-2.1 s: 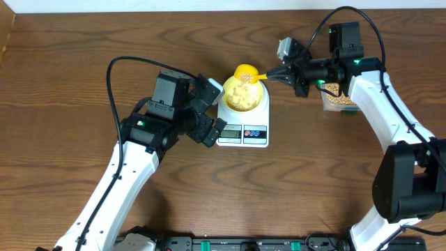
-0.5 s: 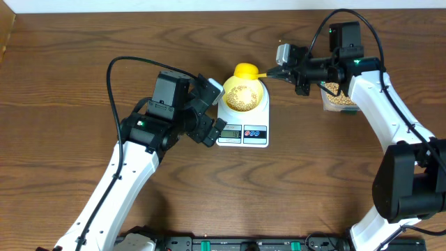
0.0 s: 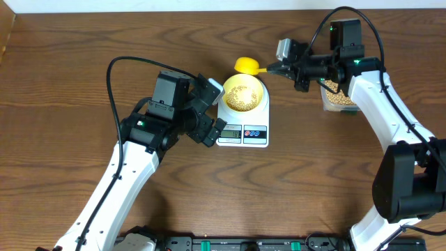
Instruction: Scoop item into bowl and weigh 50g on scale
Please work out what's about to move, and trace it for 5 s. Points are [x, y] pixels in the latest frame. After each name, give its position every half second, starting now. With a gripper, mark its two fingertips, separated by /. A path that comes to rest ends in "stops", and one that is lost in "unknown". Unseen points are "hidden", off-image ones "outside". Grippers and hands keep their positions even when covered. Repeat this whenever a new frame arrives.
yellow scoop: [250, 66] [250, 49] [274, 15] [297, 10] [317, 7] [325, 6] stops
robot's right gripper: [268, 68]/[268, 68] [269, 53]/[269, 53] [288, 23]/[288, 23] [324, 4]/[324, 4] [332, 9]/[332, 9] [331, 12]/[331, 12] stops

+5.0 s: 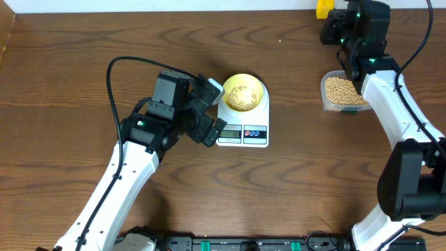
yellow scoop: [325, 8] [325, 10] [325, 10] [325, 10] [325, 10] [325, 11] [325, 13] [325, 17] [321, 34] [334, 45] [347, 65]
robot's right gripper: [331, 15]/[331, 15] [330, 16]/[330, 16] [330, 17]/[330, 17] [330, 17]/[330, 17] [330, 17]/[330, 17] [330, 17]/[330, 17] [330, 19]/[330, 19] [329, 23]/[329, 23] [326, 39]/[326, 39] [335, 45]/[335, 45] [354, 69]/[354, 69]

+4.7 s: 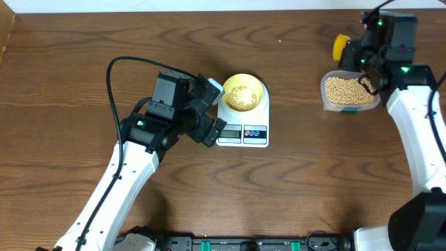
yellow scoop: [343, 48] [349, 77] hidden [359, 93] [354, 94] [349, 95] [347, 91] [343, 90] [347, 91] [355, 90] [359, 84]
robot's right gripper: [349, 50]/[349, 50] [354, 75]/[354, 75] [365, 80]/[365, 80] [360, 86]/[360, 86] [354, 90]/[354, 90] [345, 92]/[345, 92] [350, 93]/[350, 93] [347, 95]/[347, 95] [358, 96]/[358, 96] [369, 95]/[369, 95] [375, 90]/[375, 90]

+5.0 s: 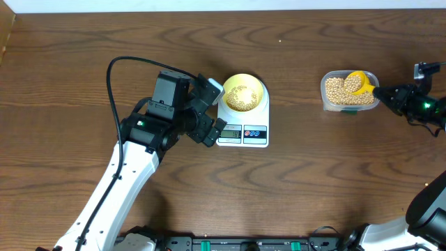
yellow scoop: [359, 84] [351, 74] [339, 66] [309, 61] [273, 66] [252, 73] [249, 75] stops
robot's right gripper: [375, 90]/[375, 90] [373, 82]/[373, 82] [356, 73]/[356, 73] [328, 68]/[328, 68] [291, 70]/[291, 70] [270, 75]/[270, 75] [266, 77]/[266, 77] [263, 80]/[263, 80] stops

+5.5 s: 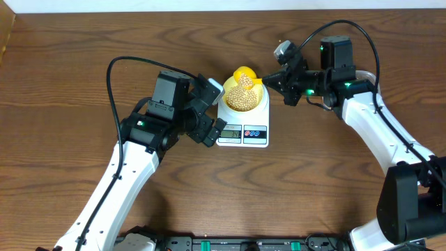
yellow scoop: [247, 77] [247, 77] [248, 77] [248, 76] [248, 76] [248, 76] [249, 65] [305, 43] [356, 44] [374, 65] [374, 82]
robot's right gripper: [264, 81]/[264, 81] [264, 81]/[264, 81] [264, 81]/[264, 81] [264, 81]/[264, 81] [264, 81]/[264, 81] [264, 81]/[264, 81] [266, 70]/[266, 70] [328, 47]/[328, 47] [369, 51]/[369, 51] [383, 77]/[383, 77] [384, 85]/[384, 85]

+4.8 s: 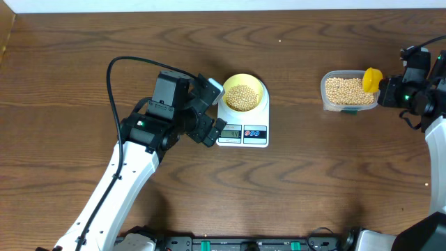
yellow scoop: [374, 82] [375, 83] [367, 85] [358, 86] [352, 87] [347, 88] [346, 83] [348, 75] [333, 67] [305, 66] [292, 68]
robot's right gripper: [382, 84]/[382, 84] [382, 86]/[382, 86] [372, 88]/[372, 88] [359, 94]/[359, 94] [350, 98]/[350, 98] [350, 96]/[350, 96] [359, 90]/[359, 90] [363, 84]/[363, 84] [348, 75]/[348, 75] [318, 73]/[318, 73] [299, 75]/[299, 75]

